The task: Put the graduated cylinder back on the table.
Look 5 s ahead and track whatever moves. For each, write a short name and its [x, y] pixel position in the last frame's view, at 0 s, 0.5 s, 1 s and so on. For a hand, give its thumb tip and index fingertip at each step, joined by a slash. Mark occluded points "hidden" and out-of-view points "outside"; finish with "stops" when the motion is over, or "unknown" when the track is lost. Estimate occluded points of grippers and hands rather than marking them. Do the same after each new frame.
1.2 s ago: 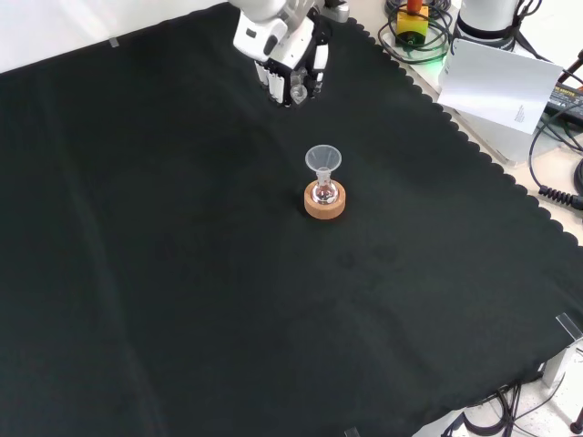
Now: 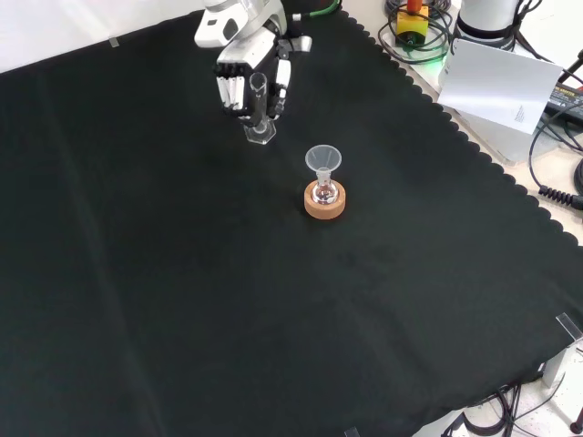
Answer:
clear graduated cylinder: [260, 110] [243, 133] [231, 148] [220, 160] [218, 166] [220, 168] [222, 167] [224, 165] [223, 164] [219, 166] [217, 167]
five-fingered robot hand: [275, 117]/[250, 119] [258, 141]/[231, 141] [245, 156]/[218, 154] [234, 169]/[206, 165] [233, 175]/[204, 170] [235, 177]/[207, 172] [238, 176]/[209, 172] [240, 175]/[210, 171] [240, 174]/[205, 171] [238, 168]/[196, 171] [233, 161]/[185, 161]

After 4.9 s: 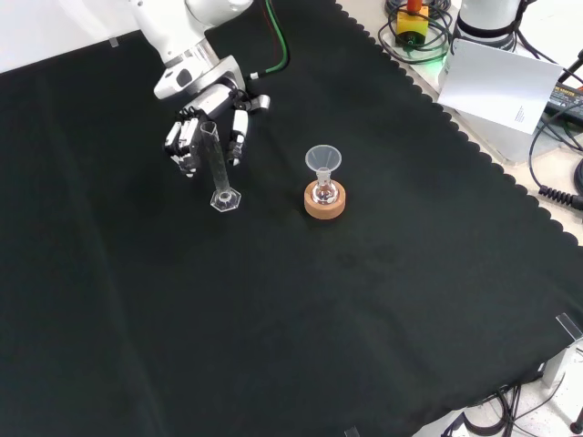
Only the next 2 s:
five-fingered robot hand: [234, 164]/[188, 165] [227, 150]/[172, 148] [220, 137]/[157, 131] [221, 107]/[153, 96] [239, 60]/[171, 38]

